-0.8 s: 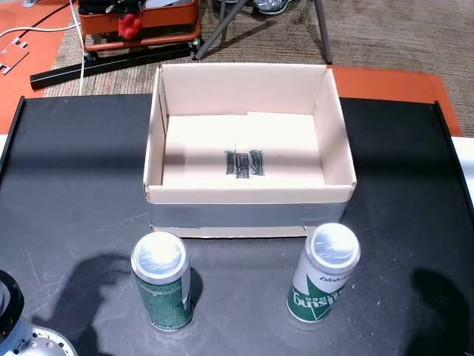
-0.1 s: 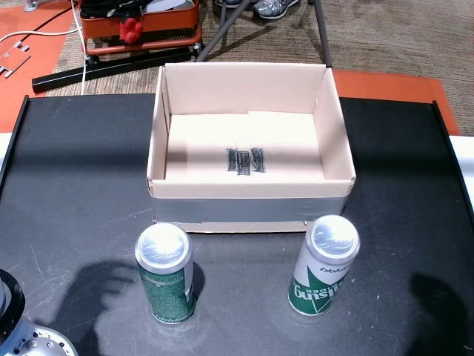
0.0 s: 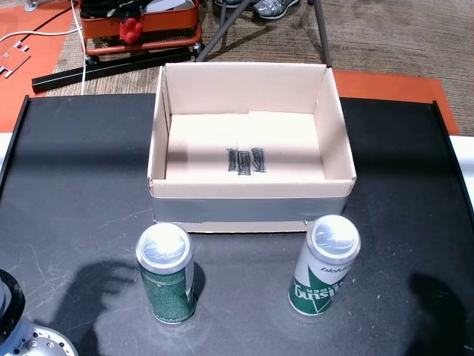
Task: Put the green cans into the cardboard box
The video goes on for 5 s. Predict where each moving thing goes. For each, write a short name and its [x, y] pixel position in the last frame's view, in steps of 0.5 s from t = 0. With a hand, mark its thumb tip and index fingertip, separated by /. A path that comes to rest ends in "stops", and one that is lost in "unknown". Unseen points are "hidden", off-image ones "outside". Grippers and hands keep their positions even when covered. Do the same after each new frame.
right robot hand: outside [473, 211]/[461, 125] [463, 189]/[453, 121] [390, 202]/[405, 136] [342, 243]/[375, 151] [326, 248]/[363, 157] [311, 254]/[351, 163] [298, 259]/[338, 169] [287, 263]/[325, 175] [281, 270]/[317, 188] [279, 278]/[313, 202]
left robot hand: outside [0, 226]/[1, 53] [1, 226]/[8, 58] [0, 226]/[6, 57] [0, 226]/[7, 58] [1, 226]/[9, 57] [2, 226]/[10, 56] stops

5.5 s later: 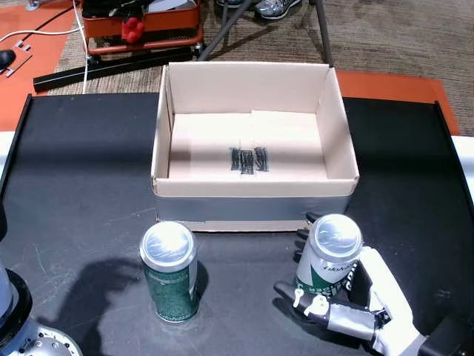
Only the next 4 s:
green and white can: [326, 265] [326, 266] [327, 268] [334, 268] [344, 268] [346, 267] [349, 265] stops
right robot hand: [276, 286]/[308, 216] [279, 282]/[305, 226] [281, 279]/[303, 236] [285, 274]/[305, 244] [289, 267]/[311, 251] [291, 264]/[314, 250] [295, 259]/[316, 248] [296, 257]/[313, 247] [296, 257]/[310, 248]
left robot hand: [4, 226]/[13, 55] [4, 228]/[10, 57] [3, 229]/[7, 59] [2, 229]/[6, 60] [2, 229]/[7, 59] [1, 228]/[4, 57] [1, 228]/[3, 58] [2, 230]/[7, 61] [3, 231]/[10, 64]

